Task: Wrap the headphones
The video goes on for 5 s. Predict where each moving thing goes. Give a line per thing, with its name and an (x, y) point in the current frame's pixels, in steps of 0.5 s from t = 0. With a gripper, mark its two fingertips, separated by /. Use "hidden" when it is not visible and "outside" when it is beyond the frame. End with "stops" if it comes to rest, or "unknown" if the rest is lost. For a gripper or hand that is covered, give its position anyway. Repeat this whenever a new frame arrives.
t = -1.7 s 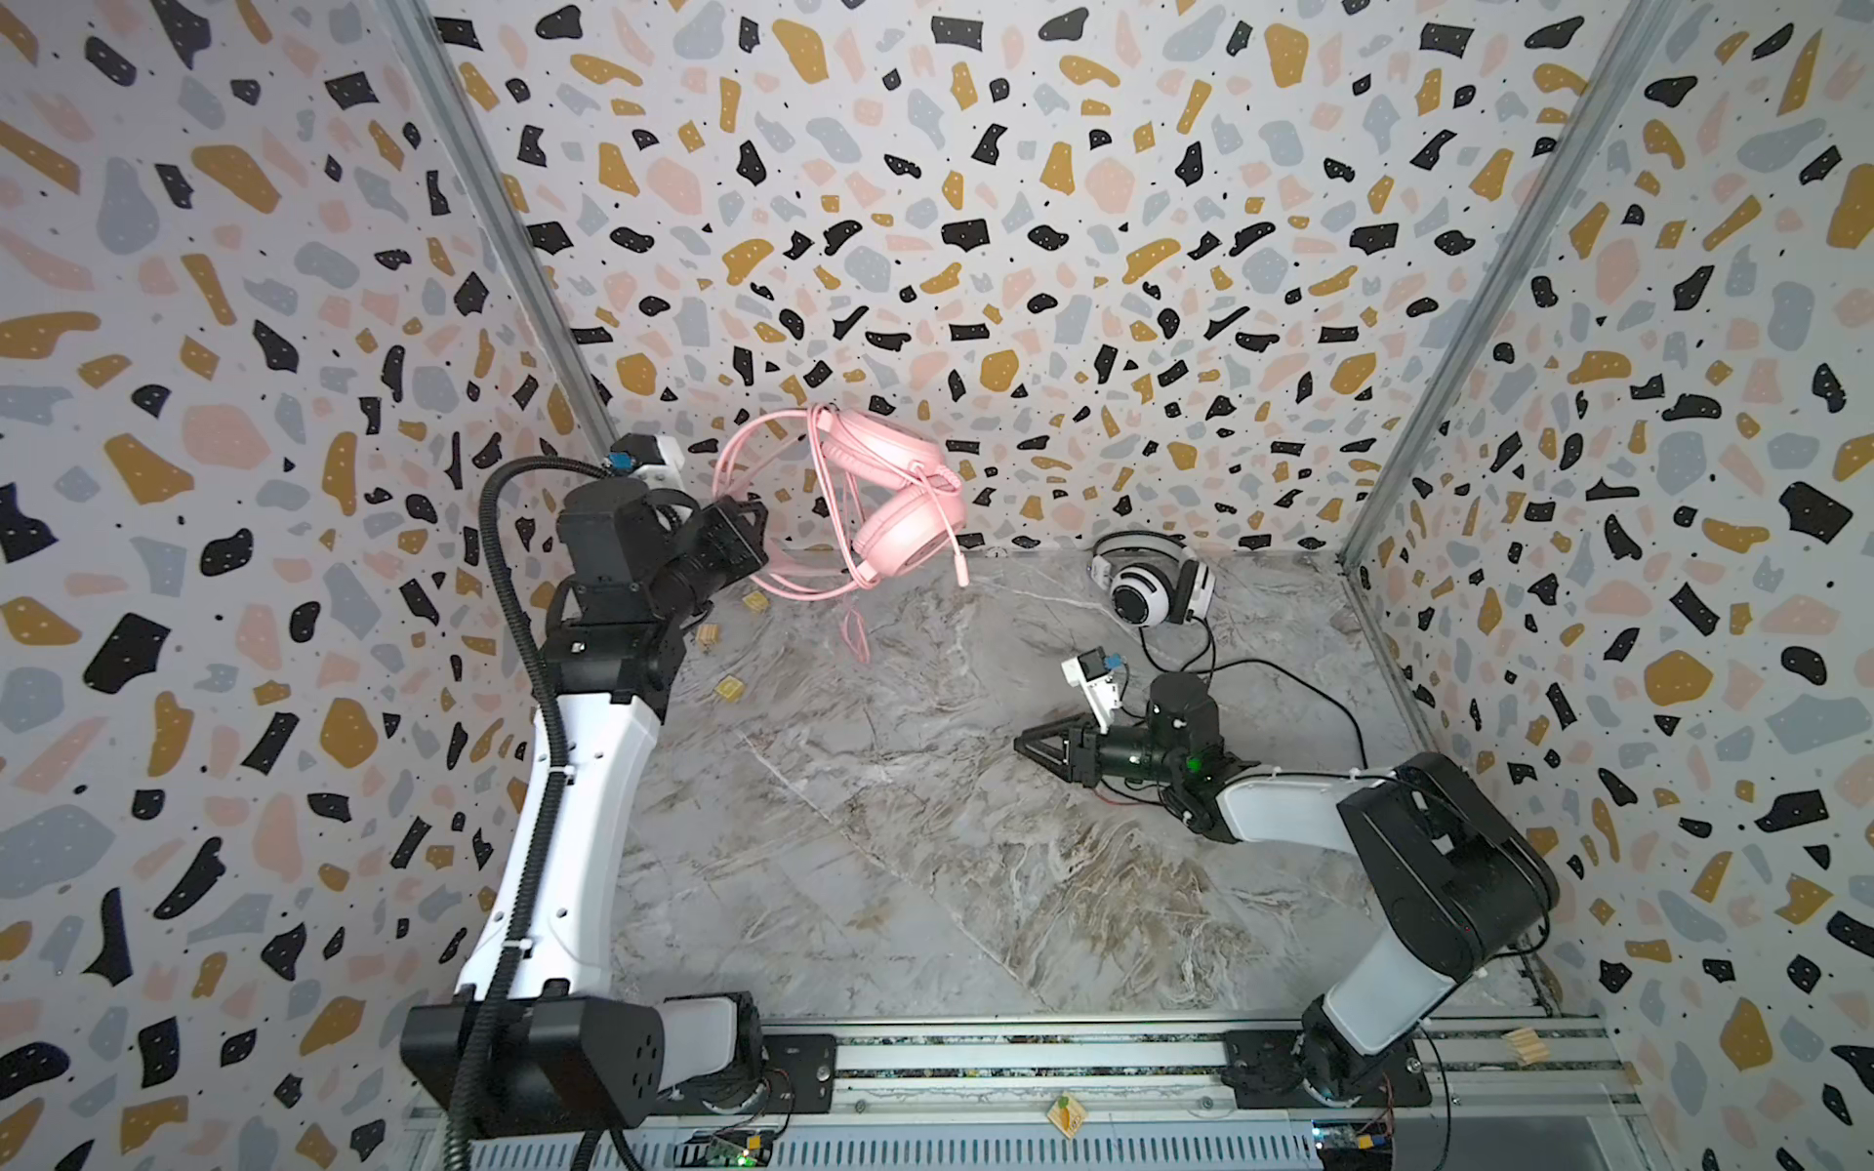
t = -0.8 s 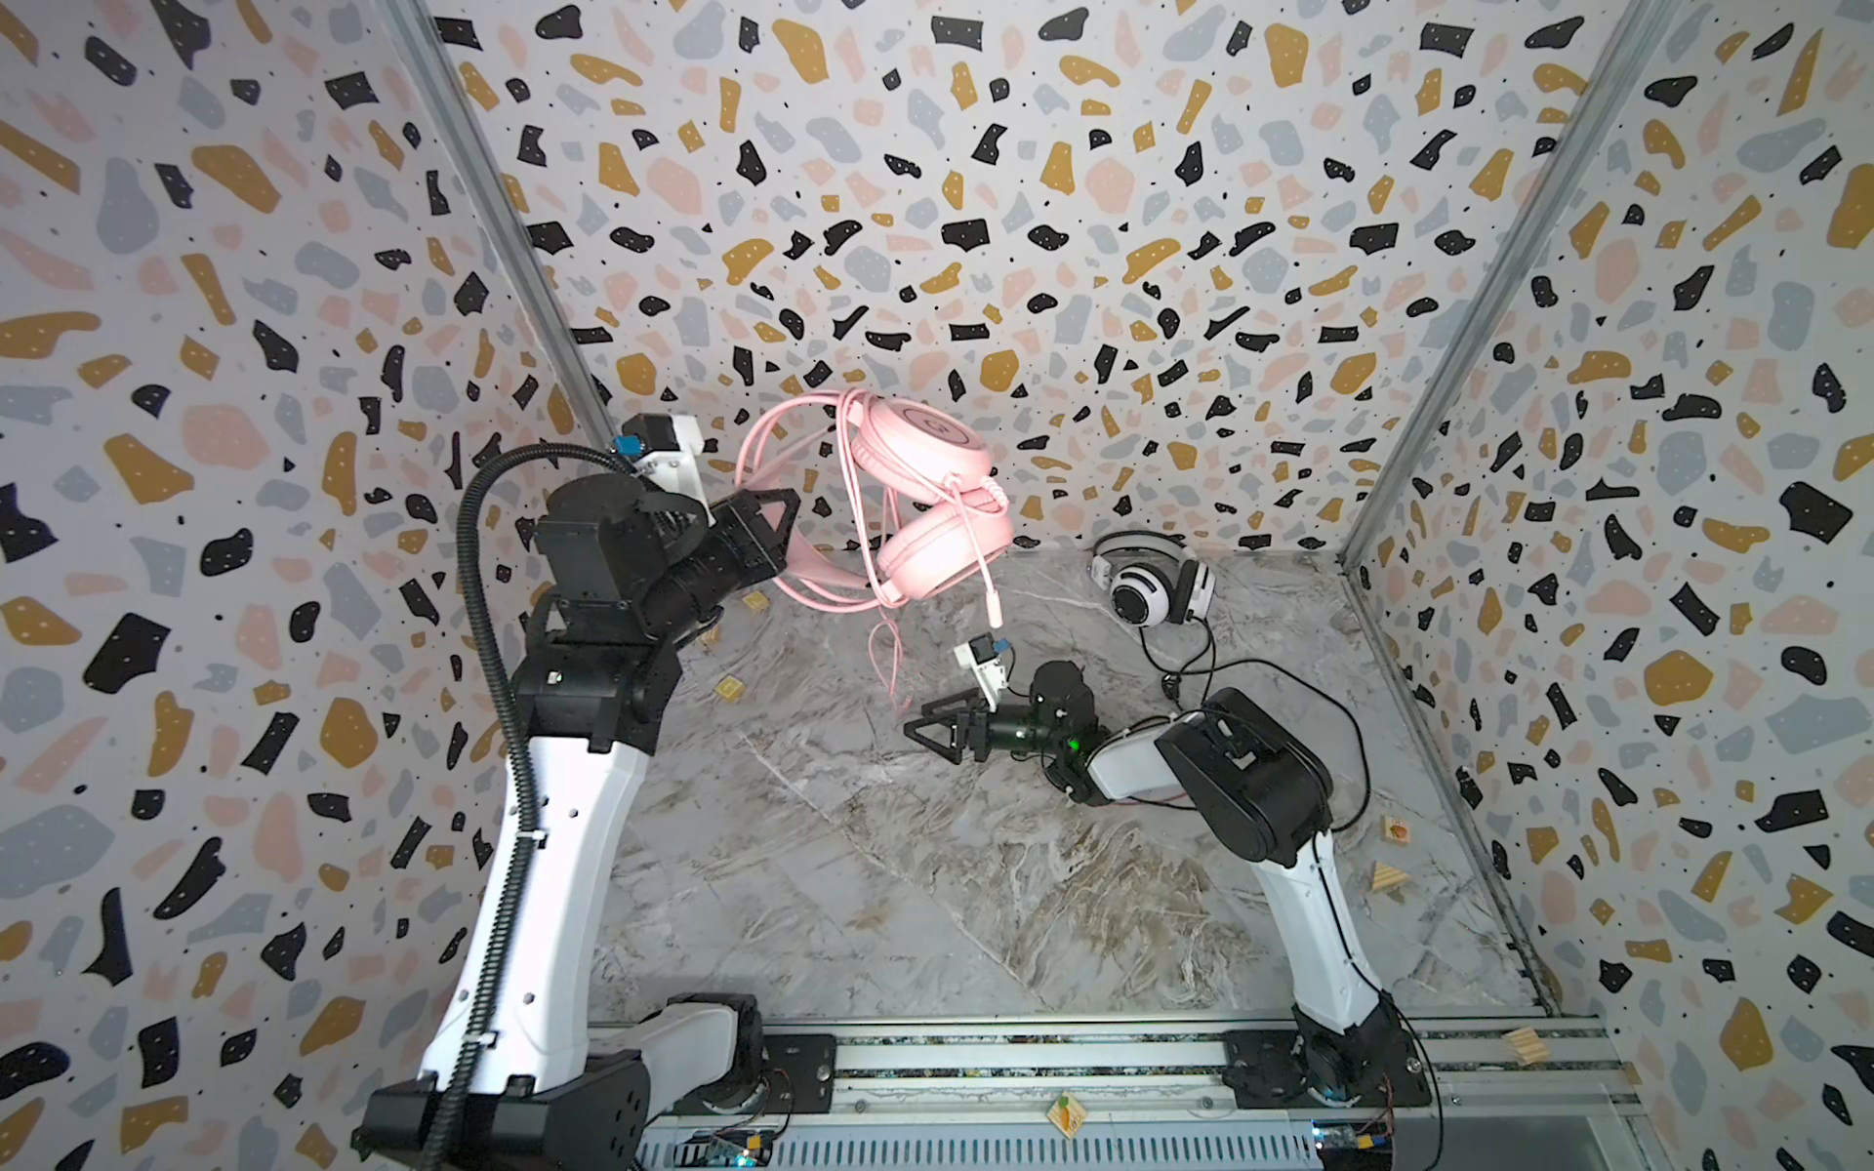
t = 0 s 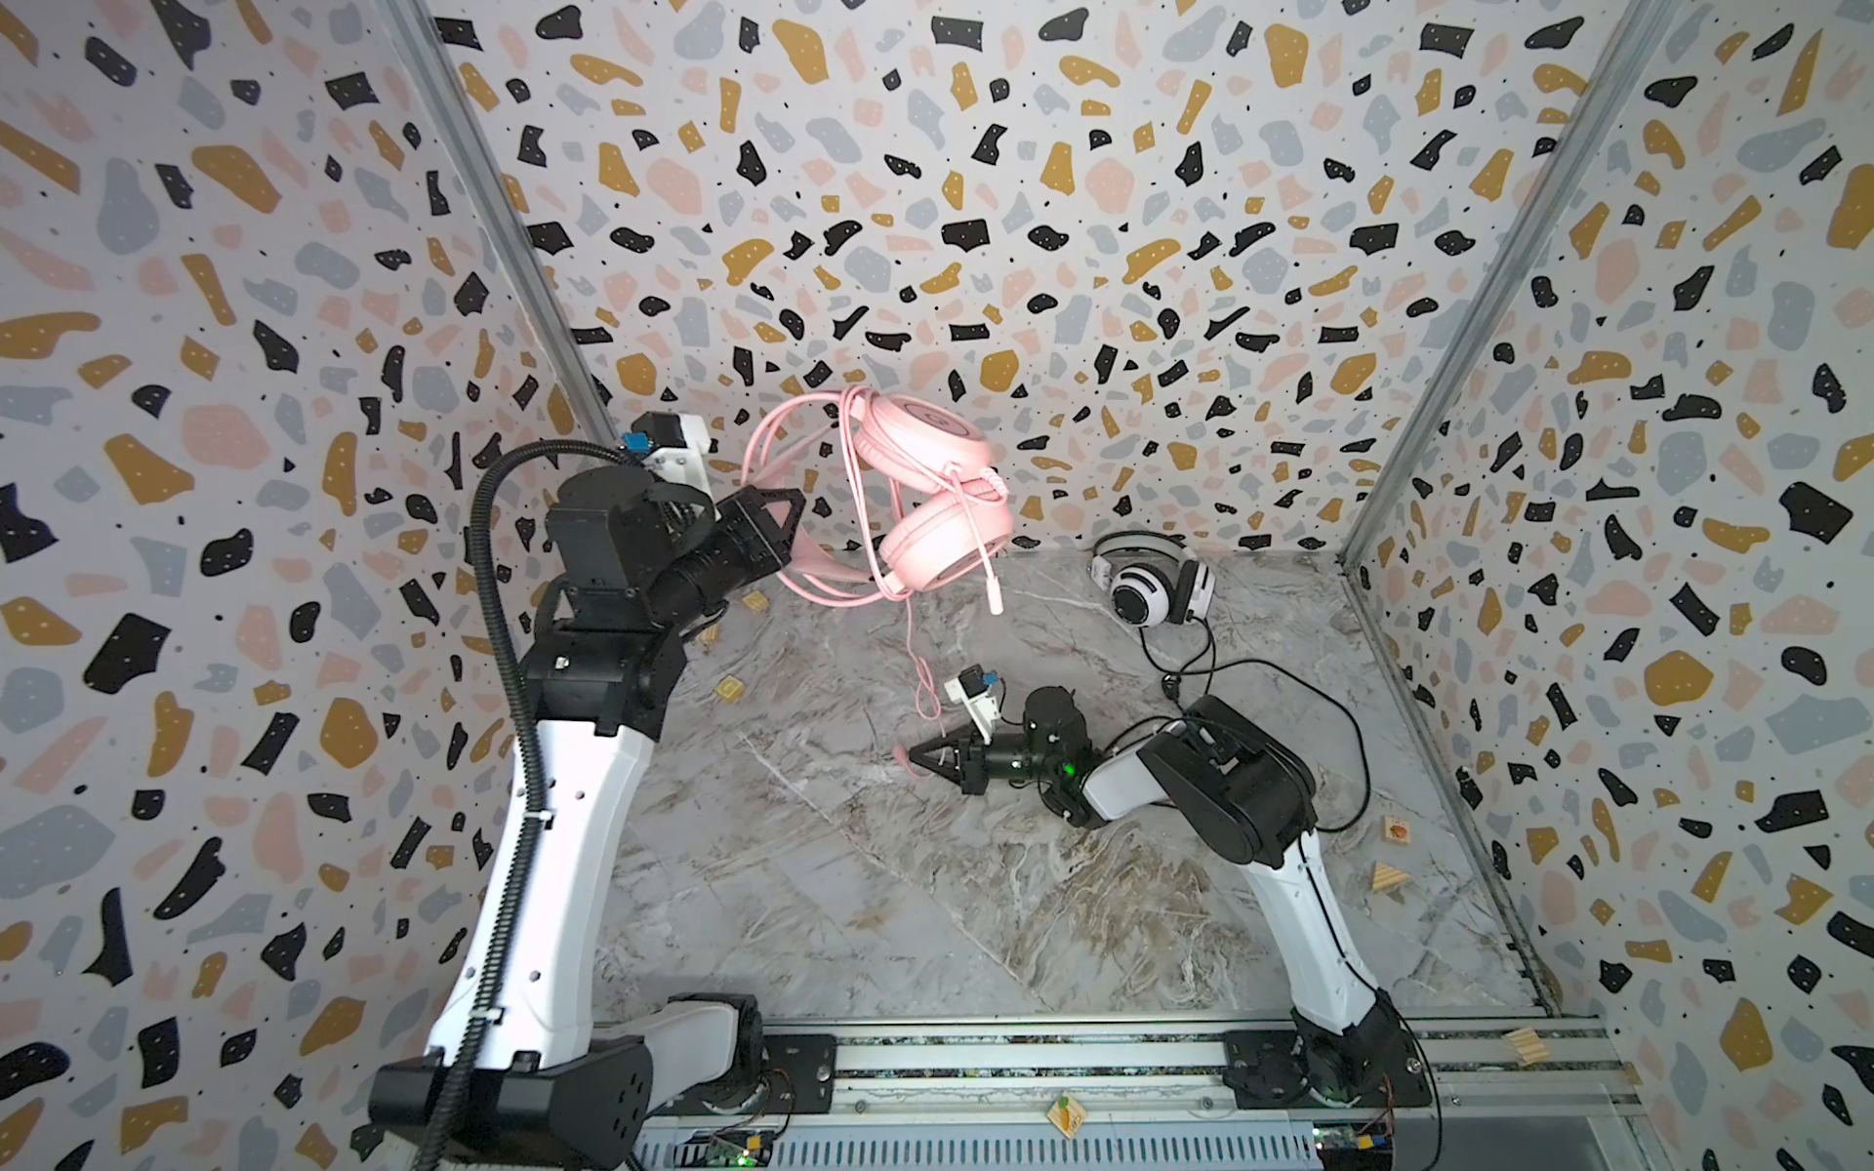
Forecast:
pink headphones: (887, 501) (867, 444) (851, 420) (844, 444) (913, 552) (987, 667) (1019, 741) (1043, 738) (1040, 655) (998, 621) (969, 622)
robot's left gripper: (797, 498)/(800, 496) (767, 459)/(769, 457) (743, 453)/(746, 451) (730, 476)/(733, 474) (788, 577)/(792, 576) (875, 626)/(879, 626) (930, 673)/(933, 675) (964, 686)/(967, 688) (918, 590)/(921, 590) (886, 619)/(889, 618) (858, 637)/(861, 635)
robot's right gripper: (912, 751)/(913, 751) (967, 781)/(967, 781) (1023, 840)/(1024, 840) (1063, 833)/(1063, 832) (1087, 728)/(1088, 727) (1160, 546)/(1161, 545) (1153, 472)/(1154, 472) (1109, 605)/(1110, 605) (1041, 693)/(1042, 693) (1009, 762)/(1009, 761) (1019, 765)/(1019, 764)

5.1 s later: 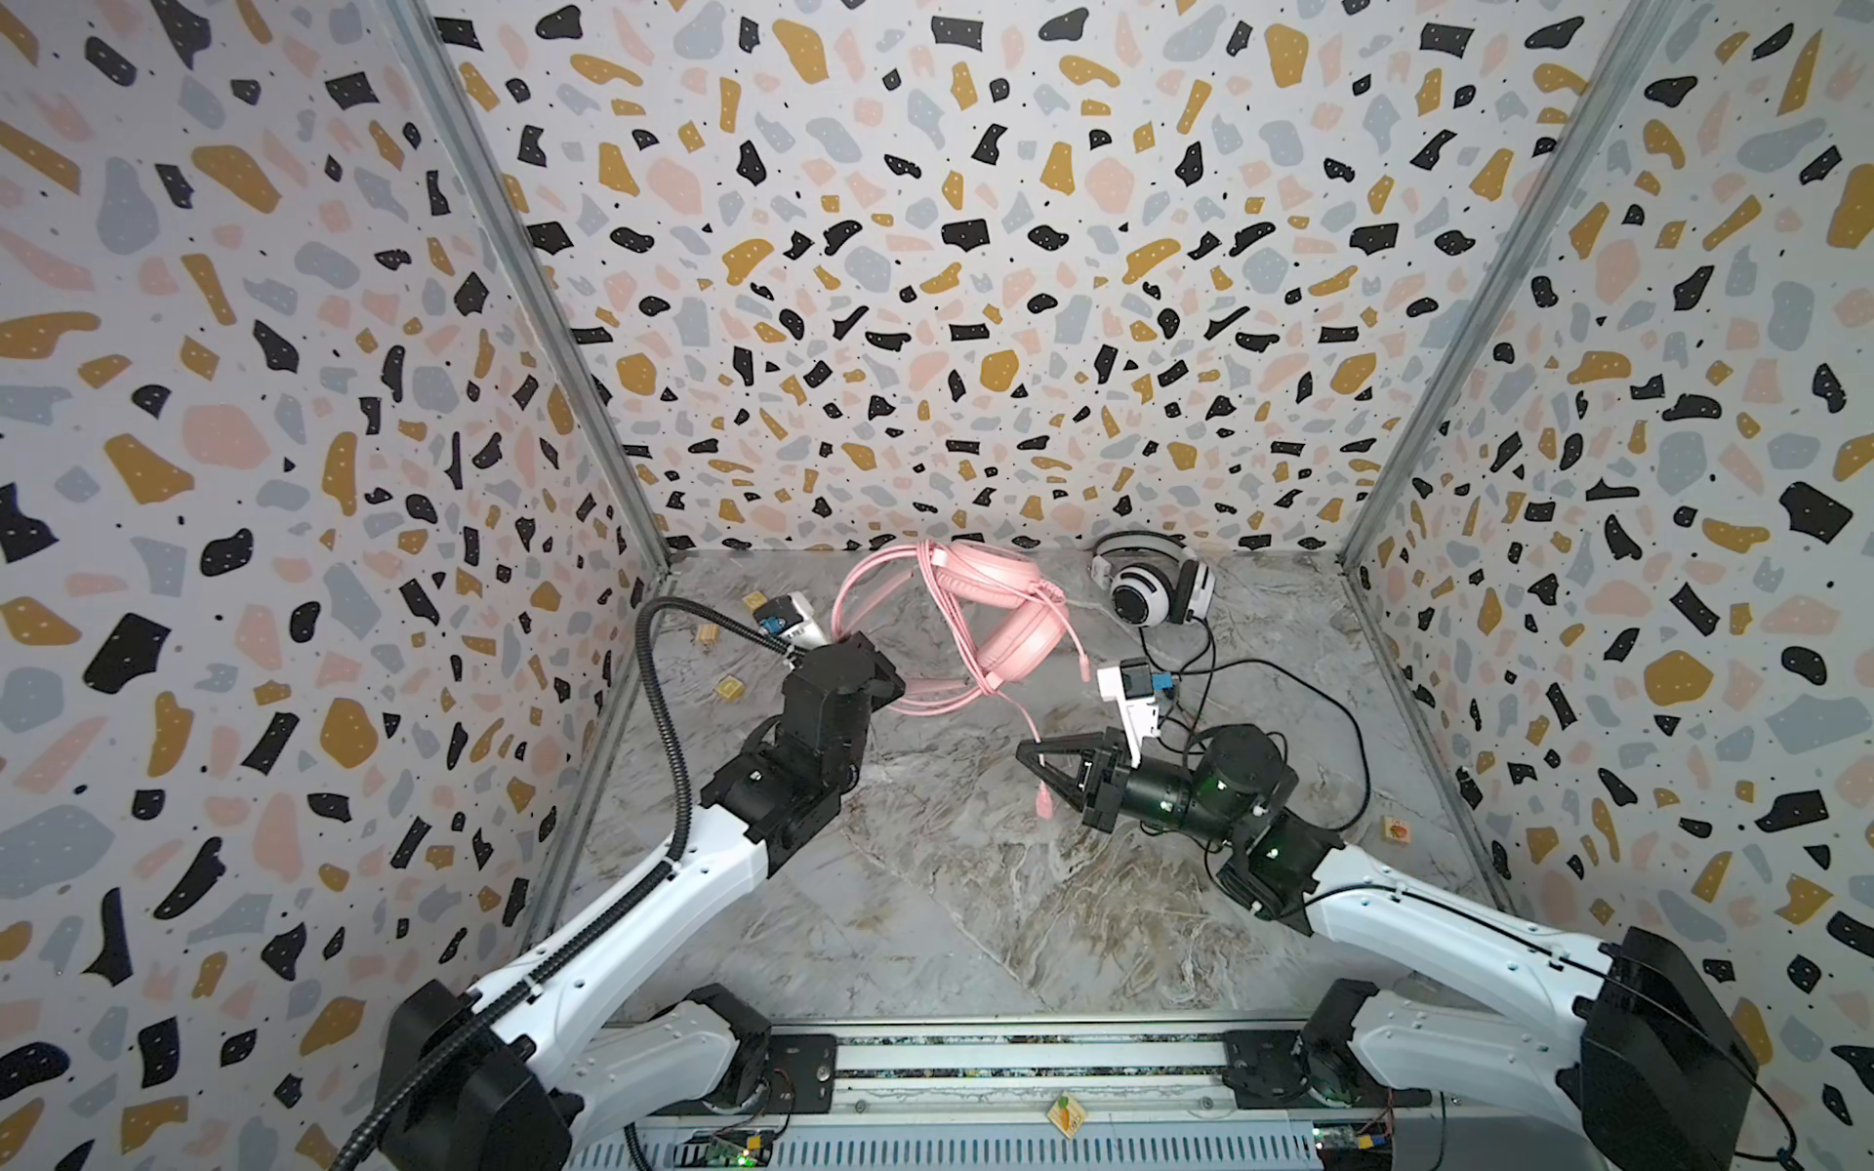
pink headphones: (963, 624) (984, 673) (1009, 717) (1031, 773) (1034, 776) (1037, 770) (1037, 758) (1037, 761) (1028, 744) (994, 736) (973, 728)
robot's left gripper: (855, 638)/(858, 636) (888, 675)/(891, 674) (920, 690)/(923, 690) (950, 714)/(953, 716) (963, 714)/(967, 716) (982, 717)/(985, 719) (971, 712)/(974, 713) (964, 716)/(967, 717) (952, 705)/(955, 706) (913, 725)/(916, 725) (890, 724)/(893, 724)
robot's right gripper: (1018, 753)/(1018, 752) (1010, 710)/(1011, 709) (1019, 744)/(1019, 742) (1006, 765)/(1007, 763) (1014, 763)/(1015, 761) (1015, 756)/(1017, 754) (1031, 732)/(1045, 712) (1039, 713)/(1047, 703) (1094, 730)/(1107, 718) (1118, 861)/(1137, 855) (1051, 856)/(1085, 844)

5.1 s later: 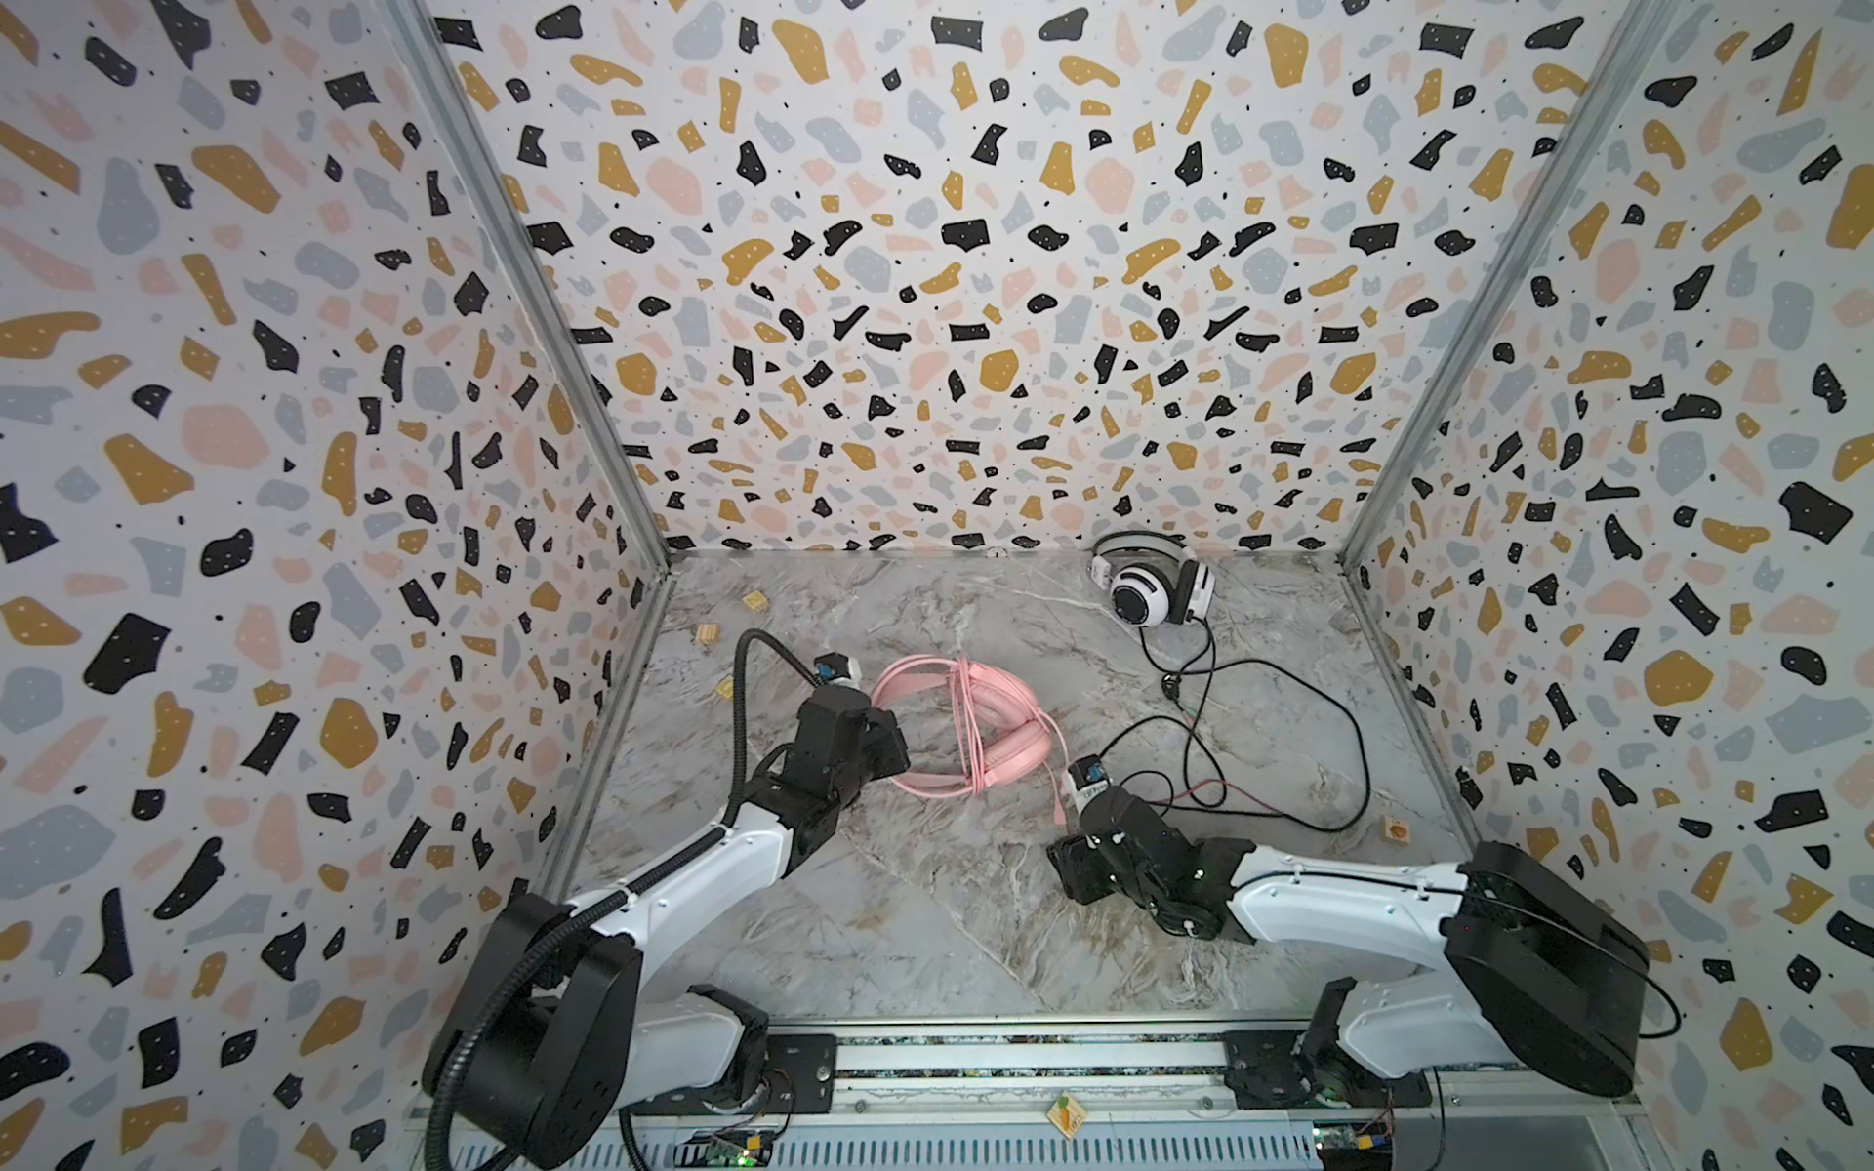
pink headphones: (969, 726) (969, 726) (969, 727) (969, 734) (992, 750) (1002, 761) (1005, 762) (1013, 770) (1011, 762) (1005, 743) (969, 681)
robot's left gripper: (890, 725)/(893, 725) (890, 726)/(892, 725) (888, 727)/(891, 726) (887, 738)/(890, 737) (918, 745)/(921, 745) (925, 751)/(928, 751) (932, 752)/(935, 752) (941, 755)/(944, 755) (941, 755)/(944, 755) (927, 747)/(930, 746) (884, 688)/(890, 685)
robot's right gripper: (1043, 848)/(1079, 836) (1039, 814)/(1070, 805) (1041, 826)/(1049, 823) (1035, 842)/(1043, 837) (1029, 766)/(1037, 761) (1000, 769)/(1007, 763) (994, 768)/(999, 761) (1011, 777)/(1029, 755) (1017, 771)/(1037, 750) (1068, 759)/(1095, 744) (1119, 757)/(1147, 749)

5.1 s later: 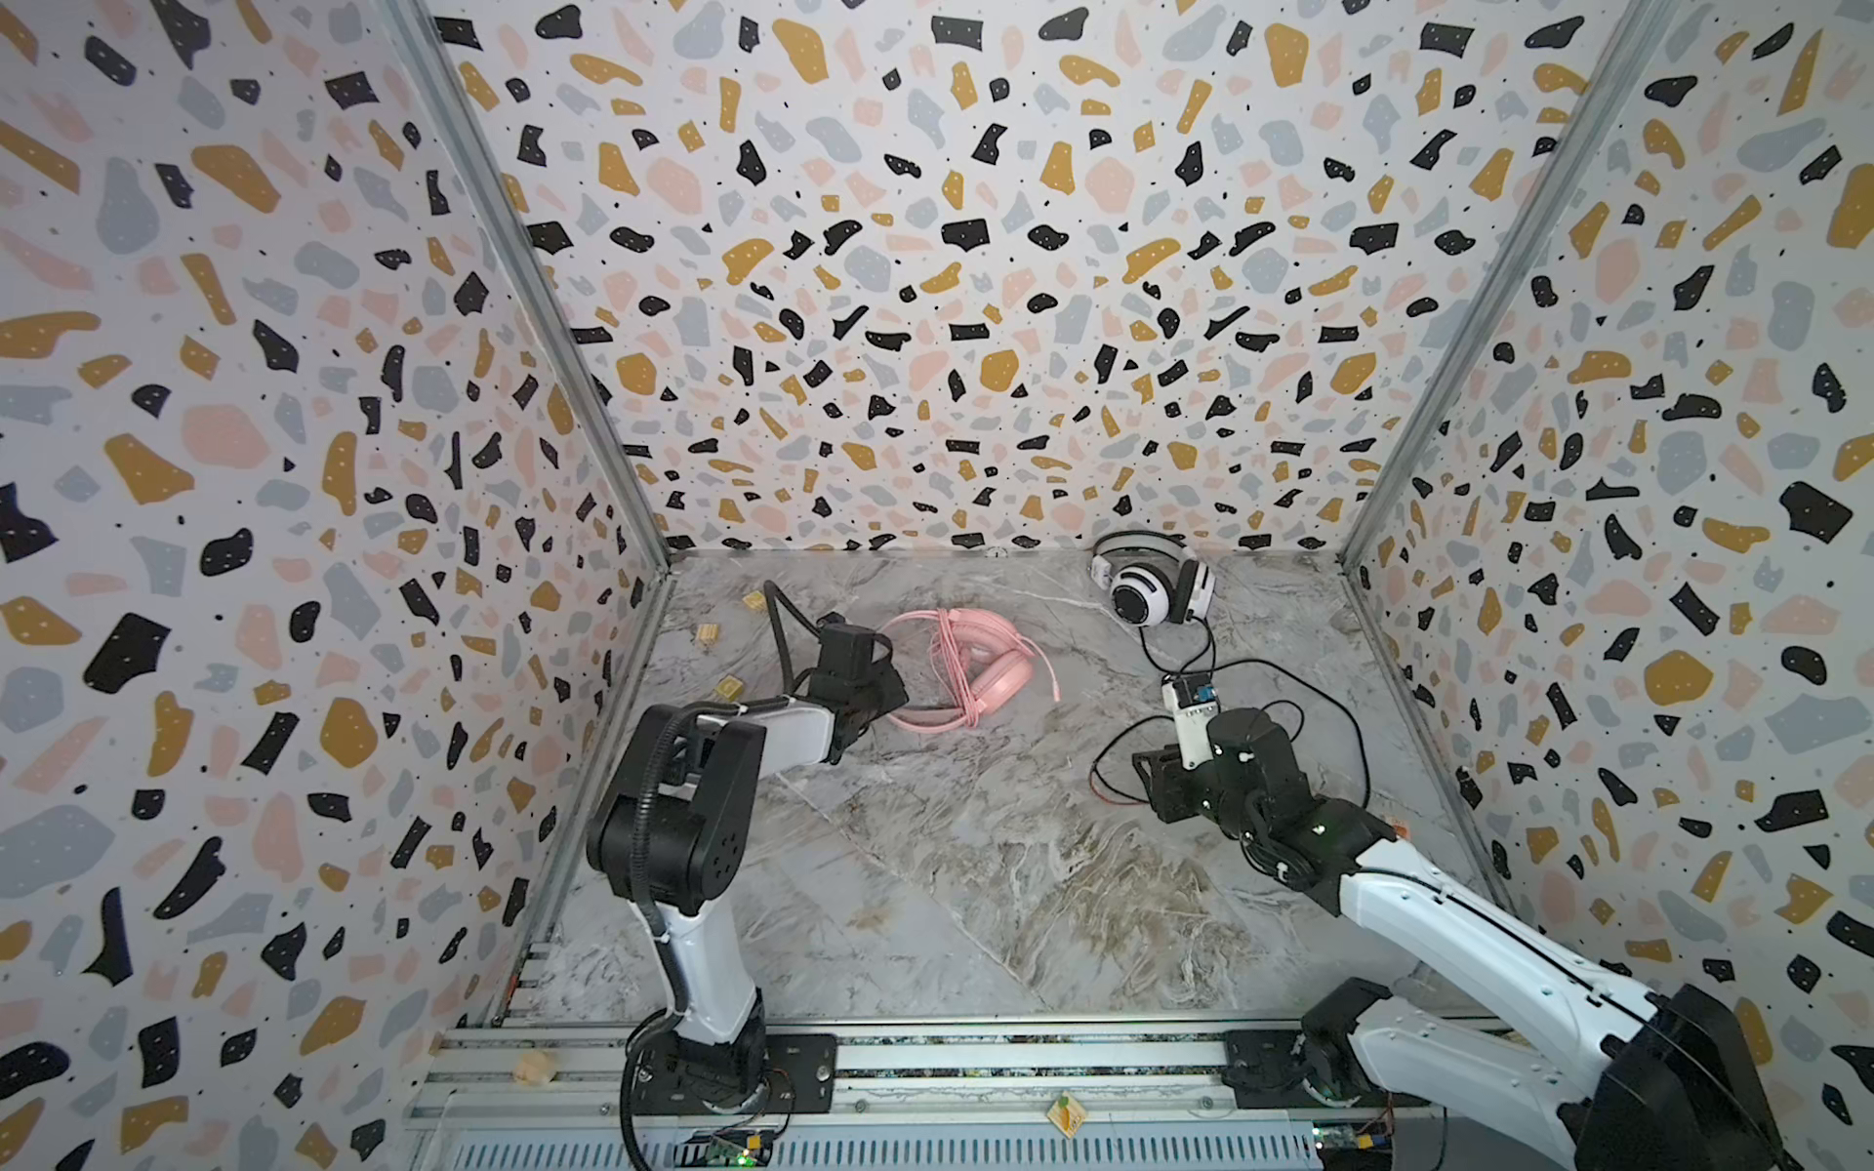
black and white headphones: (1151, 580) (1151, 580) (1151, 580) (1150, 580) (1145, 595) (1135, 605) (1080, 653) (1044, 723) (1023, 758) (993, 738) (961, 702)
robot's left gripper: (884, 687)/(893, 683) (870, 674)/(899, 661) (828, 671)/(877, 653) (804, 701)/(856, 686) (802, 717)/(854, 702) (827, 718)/(879, 707) (894, 655)/(940, 656) (912, 672)/(959, 682) (925, 702)/(943, 708) (907, 704)/(916, 706) (837, 678)/(841, 678)
robot's right gripper: (1130, 757)/(1158, 751) (1176, 723)/(1207, 724) (1199, 573)/(1237, 586) (1178, 544)/(1217, 556) (1186, 582)/(1209, 589) (1197, 578)/(1222, 583) (1121, 607)/(1146, 594) (1063, 676)/(1084, 654) (1044, 705)/(1064, 681) (1035, 695)/(1071, 654) (1176, 662)/(1219, 645)

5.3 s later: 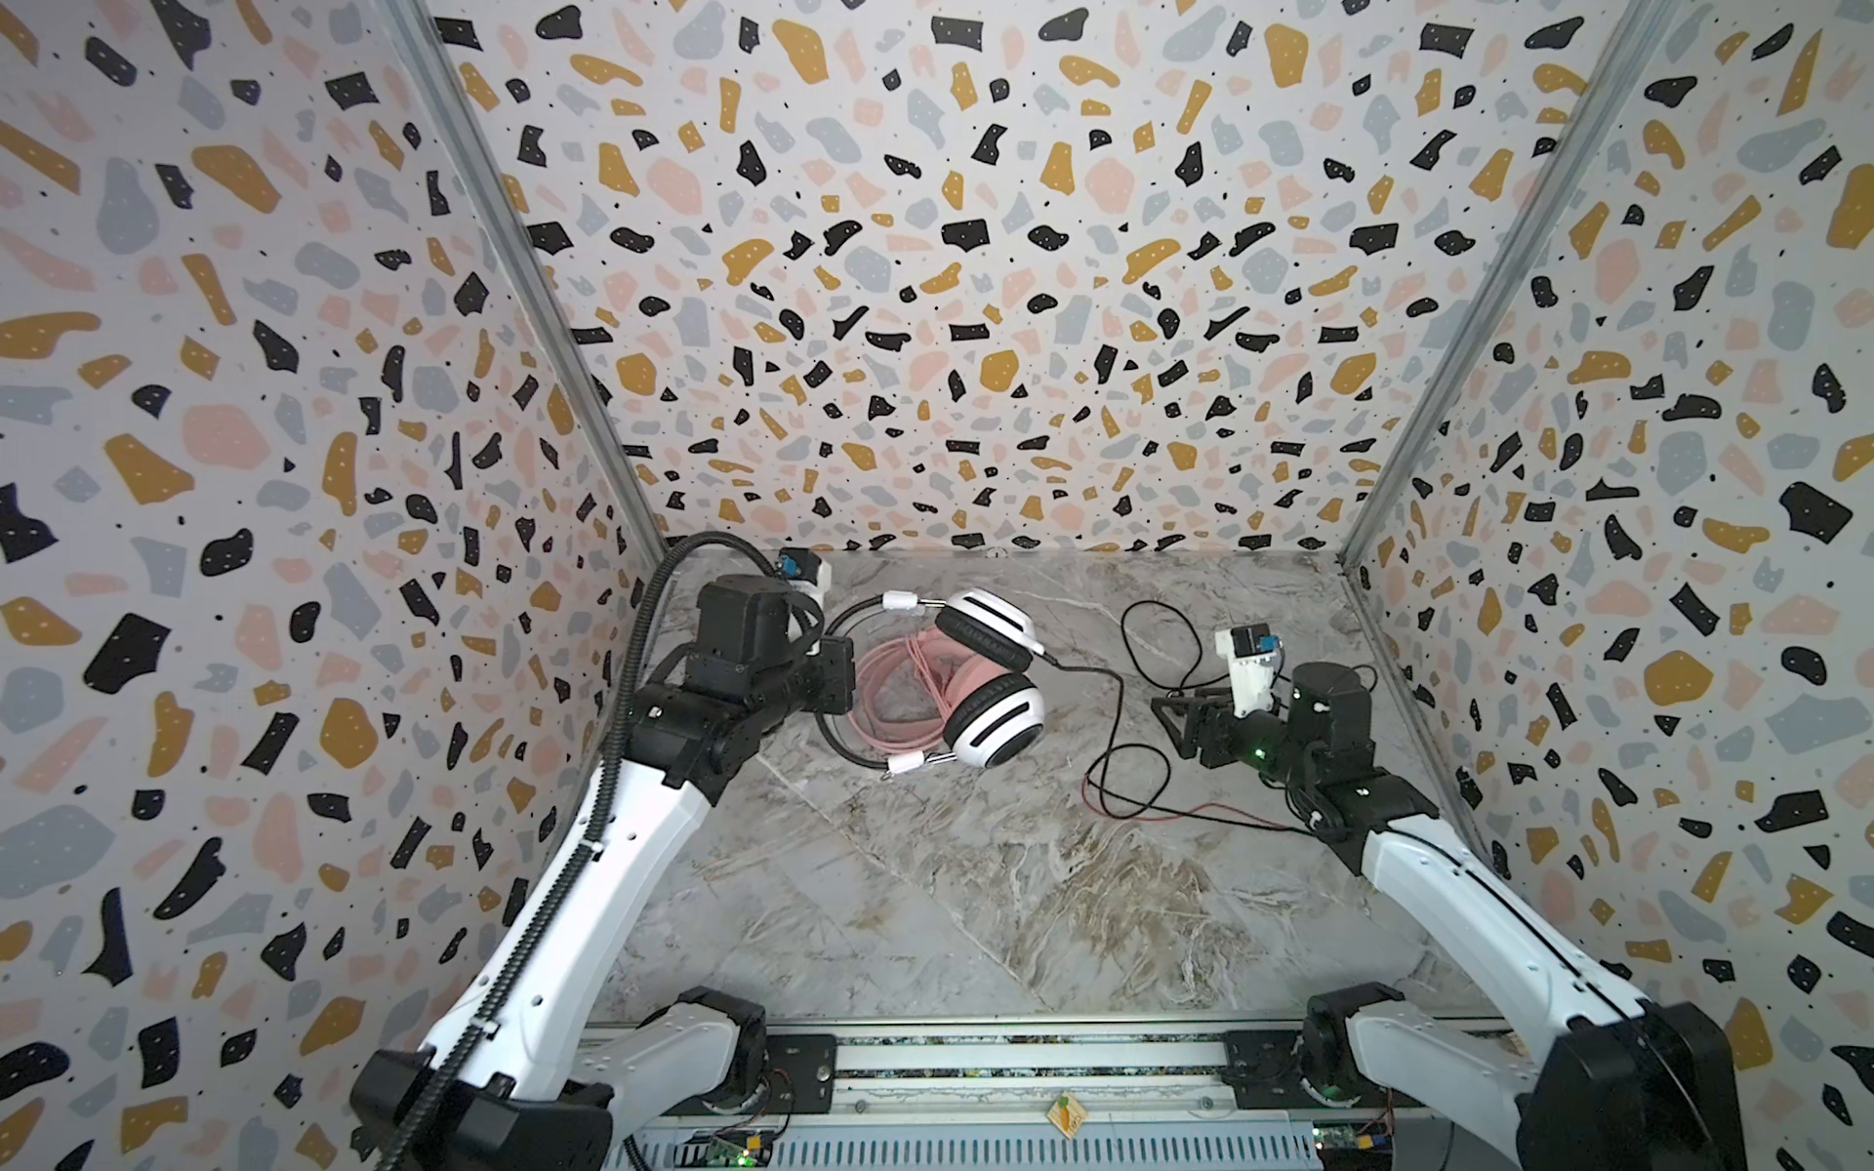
black and white headphones: (946, 682) (948, 650) (947, 629) (941, 610) (917, 582) (912, 594) (936, 644) (961, 694) (984, 735) (1002, 761) (1010, 737)
robot's left gripper: (843, 653)/(846, 653) (848, 605)/(851, 605) (850, 602)/(853, 602) (842, 582)/(844, 582) (814, 565)/(816, 565) (745, 590)/(748, 589) (816, 615)/(819, 615) (879, 673)/(881, 673) (905, 675)/(908, 676) (928, 689)/(929, 690) (935, 657)/(937, 658)
robot's right gripper: (1153, 702)/(1192, 693) (1129, 754)/(1168, 745) (1115, 767)/(1152, 752) (1096, 782)/(1121, 771) (1068, 788)/(1069, 787) (975, 813)/(976, 812) (949, 816)/(949, 814) (994, 712)/(995, 710) (1081, 679)/(1082, 678) (1075, 670)/(1077, 670) (1074, 685)/(1076, 684)

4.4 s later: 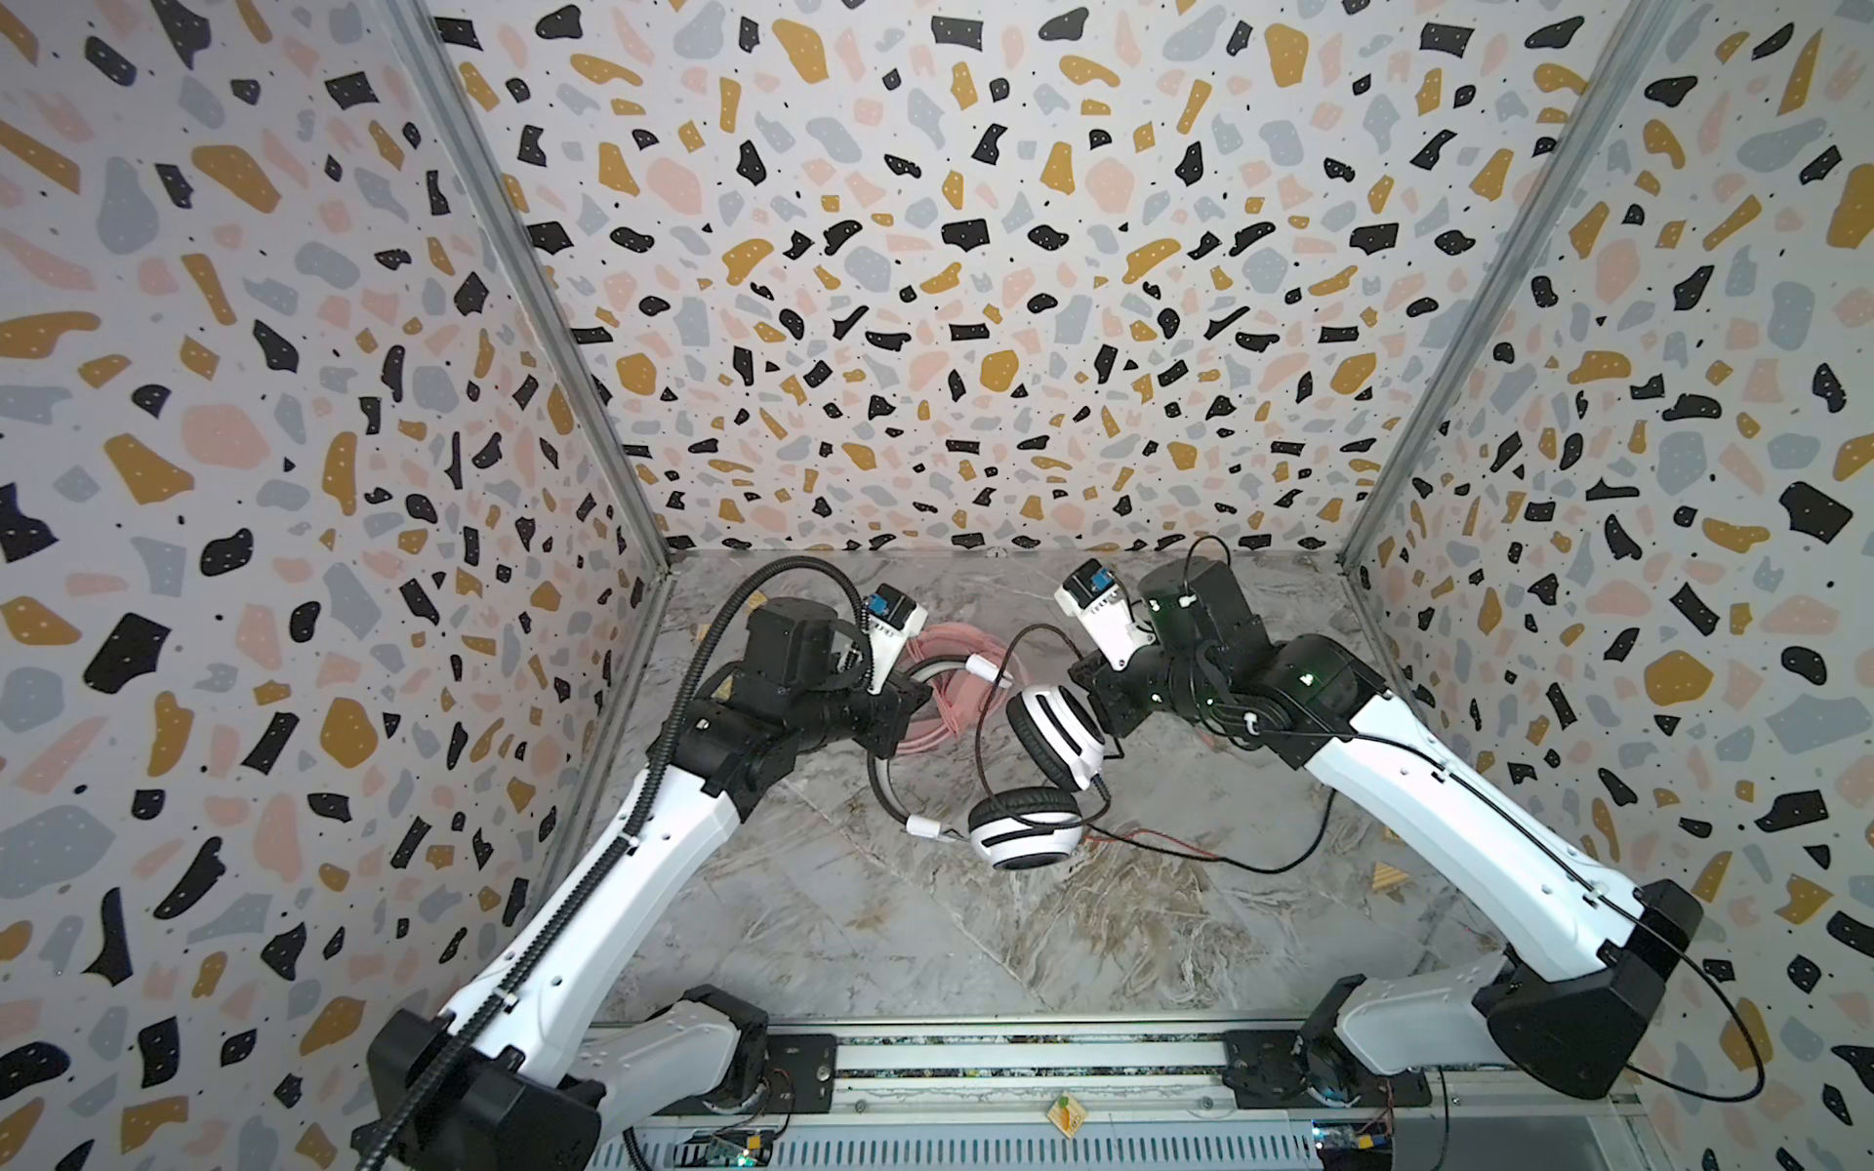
black and white headphones: (1001, 764) (1009, 740) (1011, 710) (1011, 674) (1008, 636) (985, 584) (975, 562) (971, 560) (948, 529) (890, 501) (852, 498)
robot's left gripper: (928, 691)/(930, 692) (934, 661)/(936, 662) (937, 620)/(939, 621) (923, 593)/(925, 594) (922, 562)/(923, 563) (889, 526)/(891, 526) (883, 520)/(885, 520) (880, 519)/(882, 519) (859, 506)/(861, 506) (783, 522)/(785, 521) (747, 525)/(749, 524)
robot's right gripper: (1069, 673)/(1070, 672) (1077, 683)/(1079, 682) (1012, 722)/(1031, 702) (1023, 743)/(1045, 725) (1047, 823)/(1087, 791) (1025, 851)/(1062, 818) (1058, 814)/(1099, 786) (1005, 829)/(1045, 795) (1029, 848)/(1029, 848) (1030, 870)/(1030, 870) (1057, 848)/(1058, 847)

